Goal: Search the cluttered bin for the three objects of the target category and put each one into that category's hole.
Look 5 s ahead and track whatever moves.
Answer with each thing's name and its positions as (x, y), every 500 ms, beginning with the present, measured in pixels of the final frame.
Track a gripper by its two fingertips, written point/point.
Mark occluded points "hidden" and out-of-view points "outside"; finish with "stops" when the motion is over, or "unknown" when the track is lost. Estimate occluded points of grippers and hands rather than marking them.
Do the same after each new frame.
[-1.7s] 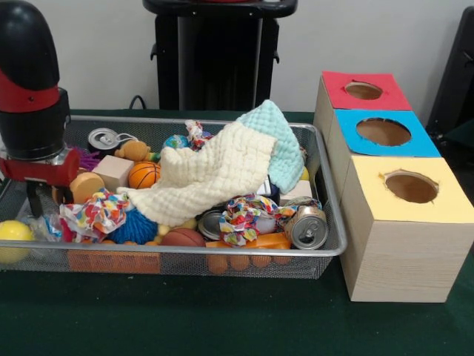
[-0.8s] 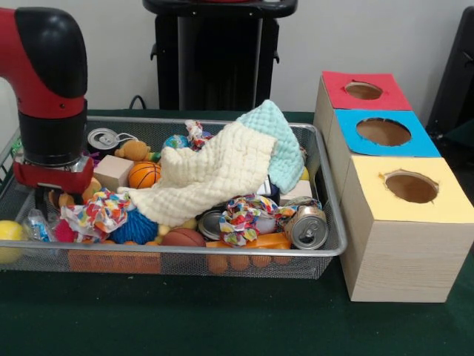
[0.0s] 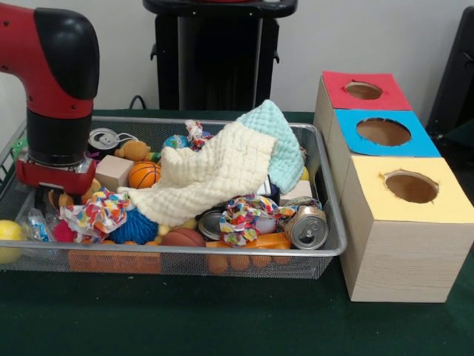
toy hamburger: (76, 190) (76, 190) (85, 185) (99, 177) (98, 177) (97, 176) (91, 177) (92, 177) (93, 176) (92, 174) (89, 176)
gripper: (63, 228)/(39, 224) (63, 228)/(39, 223) (65, 212)/(55, 209) (76, 184)/(76, 184) (80, 172)/(80, 172) (74, 182)/(74, 182) (61, 188)/(61, 188) (76, 197)/(54, 188) (81, 197)/(59, 189) (77, 182)/(55, 173) (73, 169)/(51, 160)

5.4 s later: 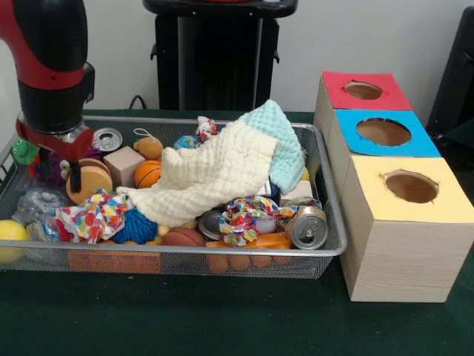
gripper: (65, 188)/(43, 179) (64, 207)/(42, 198) (61, 212)/(38, 203) (51, 207)/(28, 198) (42, 202)/(19, 192) (34, 205)/(11, 194) (33, 198)/(10, 187) (35, 202)/(10, 191) (38, 208)/(13, 198) (52, 215)/(27, 205) (69, 226)/(45, 217)

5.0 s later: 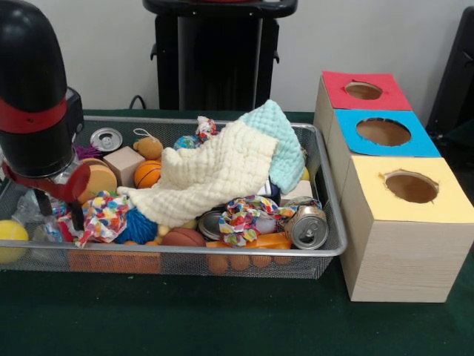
crumpled polka-dot paper: (96, 219) (86, 220) (79, 221) (79, 222) (82, 221) (113, 207) (141, 195) (144, 192) (146, 186) (157, 173) (174, 157)
blue spiky ball with eyes: (133, 223) (131, 223) (130, 223) (130, 223) (130, 223) (137, 222) (141, 220) (141, 220) (141, 216) (142, 211) (140, 207)
cream cloth: (206, 177) (206, 177) (206, 177) (206, 177) (206, 177) (212, 176) (217, 175) (218, 175) stops
multicoloured spiky caterpillar toy: (84, 220) (87, 216) (89, 214) (89, 214) (90, 214) (98, 211) (106, 207) (106, 206) (107, 202) (114, 193) (128, 178)
gripper: (69, 226)/(45, 217) (55, 233)/(30, 224) (54, 238)/(29, 229) (52, 244)/(35, 238) (54, 241)/(42, 237) (82, 221)/(74, 219) (119, 197)/(119, 197) (116, 197)/(116, 197) (115, 198)/(115, 198) (133, 179)/(133, 179) (162, 160)/(162, 160)

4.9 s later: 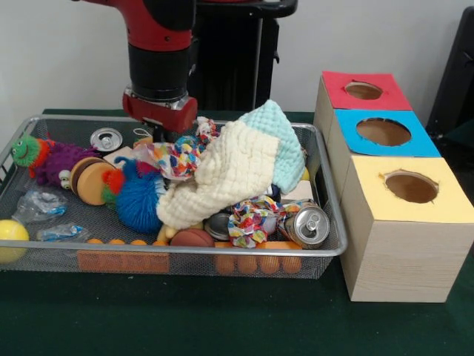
crumpled polka-dot paper: (170, 159) (188, 147) (195, 138) (204, 134) (216, 132) (224, 115) (227, 98) (225, 89) stops
gripper: (158, 162)/(158, 162) (191, 149)/(191, 149) (213, 140)/(213, 140) (228, 143)/(209, 137) (244, 141)/(222, 135) (247, 123)/(224, 117) (249, 94)/(226, 88) (245, 94)/(221, 88) stops

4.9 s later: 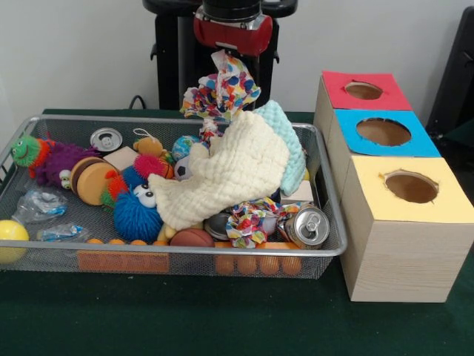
crumpled polka-dot paper: (223, 90) (230, 89) (232, 89) (228, 106) (227, 111) (224, 116) (225, 116) (220, 123) (177, 153) (169, 159) (169, 159)
gripper: (243, 93)/(220, 87) (250, 93)/(226, 88) (253, 93)/(229, 88) (240, 90)/(240, 90) (238, 93)/(238, 93) (236, 94)/(236, 94) (237, 95)/(234, 94) (247, 95)/(222, 90) (247, 72)/(221, 66) (241, 32)/(212, 27) (190, 30)/(161, 24)

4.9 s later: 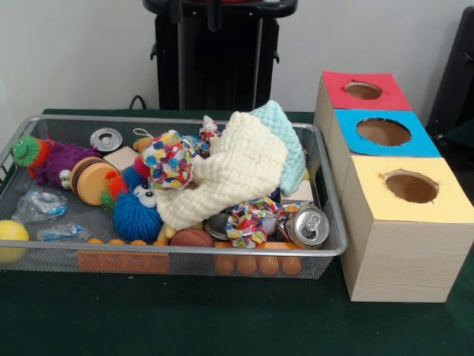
gripper: (202, 27)/(173, 21) (124, 73)/(97, 63) (84, 116)/(58, 104) (72, 126)/(46, 114) (55, 137)/(28, 124) (58, 157)/(31, 144) (61, 164)/(34, 152) (48, 168)/(21, 156) (36, 192)/(10, 179) (32, 211)/(6, 198) (32, 220)/(7, 208)

